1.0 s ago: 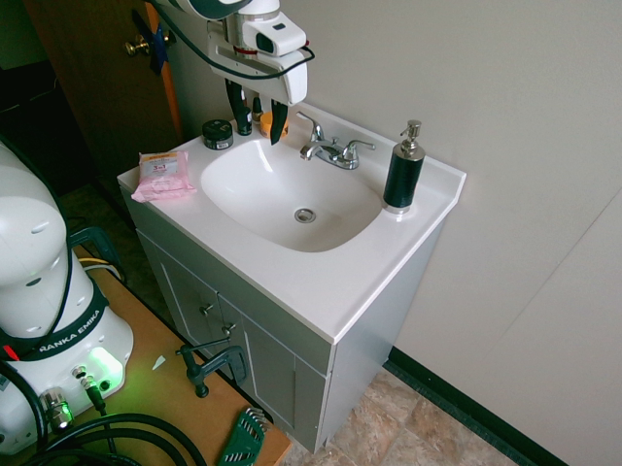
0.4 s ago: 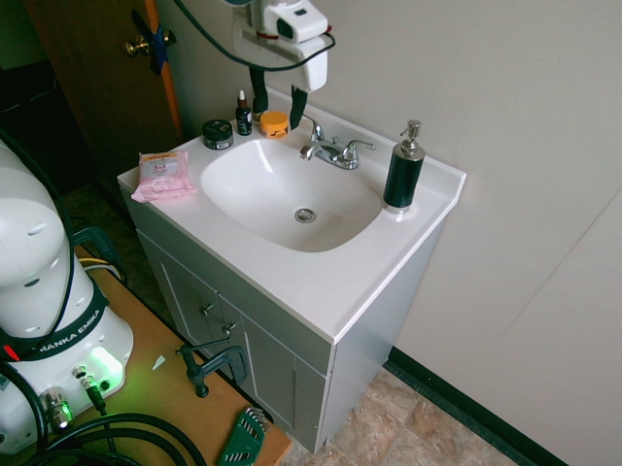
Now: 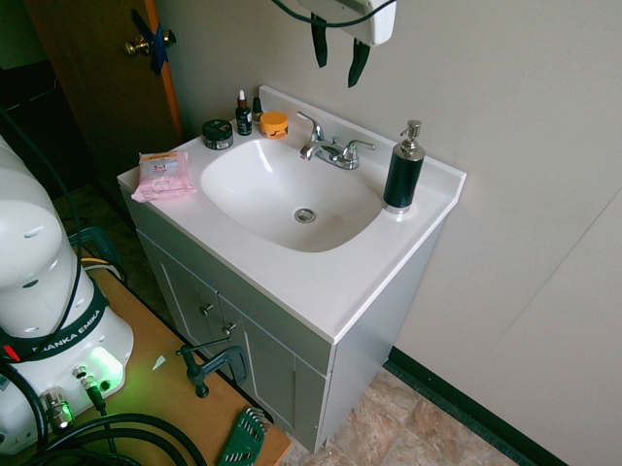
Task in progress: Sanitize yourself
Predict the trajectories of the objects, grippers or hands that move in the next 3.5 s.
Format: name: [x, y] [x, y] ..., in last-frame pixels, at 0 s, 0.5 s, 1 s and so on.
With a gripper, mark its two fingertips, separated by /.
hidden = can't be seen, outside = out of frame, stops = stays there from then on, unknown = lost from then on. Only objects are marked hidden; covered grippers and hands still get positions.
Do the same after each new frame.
gripper: [359, 82]/[332, 63] [404, 75]/[378, 54] [423, 95]/[406, 79] [418, 115]/[410, 106] [423, 117]/[423, 117] [423, 122]/[423, 122] [421, 117]/[421, 117] [366, 116]/[366, 116]

